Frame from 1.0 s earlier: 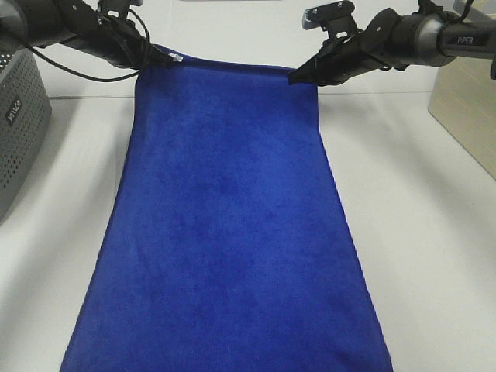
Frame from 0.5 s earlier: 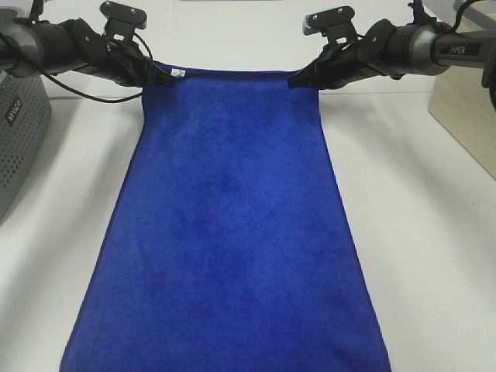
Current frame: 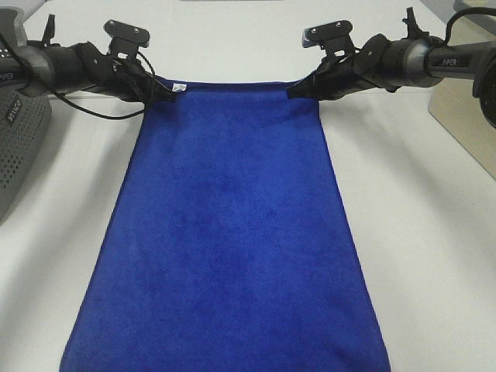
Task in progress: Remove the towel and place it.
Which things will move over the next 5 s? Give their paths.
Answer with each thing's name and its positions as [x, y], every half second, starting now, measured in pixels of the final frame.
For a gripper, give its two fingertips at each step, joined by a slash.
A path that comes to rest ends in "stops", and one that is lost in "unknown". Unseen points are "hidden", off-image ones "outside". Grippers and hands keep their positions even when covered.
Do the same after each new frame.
left gripper: [174, 98]/[174, 92] [172, 96]/[166, 83] [150, 82]/[153, 72] [108, 57]/[132, 58] [83, 41]/[119, 50] outside outside outside outside outside outside
right gripper: [288, 96]/[288, 91] [291, 95]/[292, 88] [304, 84]/[299, 79] [330, 61]/[307, 60] [346, 46]/[312, 50] outside outside outside outside outside outside

